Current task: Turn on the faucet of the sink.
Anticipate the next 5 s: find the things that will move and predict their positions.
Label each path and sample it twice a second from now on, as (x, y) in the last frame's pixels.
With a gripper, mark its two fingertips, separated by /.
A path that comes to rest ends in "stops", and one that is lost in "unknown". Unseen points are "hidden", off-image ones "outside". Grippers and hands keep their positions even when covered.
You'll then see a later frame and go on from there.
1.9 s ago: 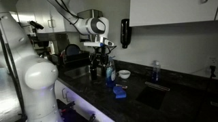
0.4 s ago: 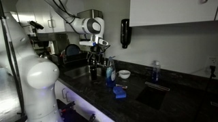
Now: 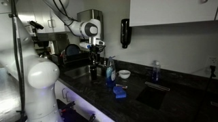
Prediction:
gripper: (97, 66)/(92, 63) (104, 64)/(101, 60) (106, 63)/(103, 60) (108, 64)/(108, 60) (109, 65)/(111, 61) (112, 63)/(114, 59) (113, 63)/(115, 58) (115, 64)/(116, 60) (116, 66)/(117, 62) (116, 67)/(117, 65) (116, 65)/(118, 62)

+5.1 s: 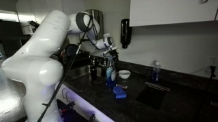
gripper: (116, 64)/(118, 61) (115, 64)/(117, 61) (115, 62)/(116, 59) (115, 61)/(116, 57) (115, 64)/(117, 60) (116, 65)/(117, 62) (116, 65)/(117, 62) (115, 64)/(116, 62) (112, 65)/(114, 63) (111, 65)/(113, 63) (114, 63)/(116, 61)

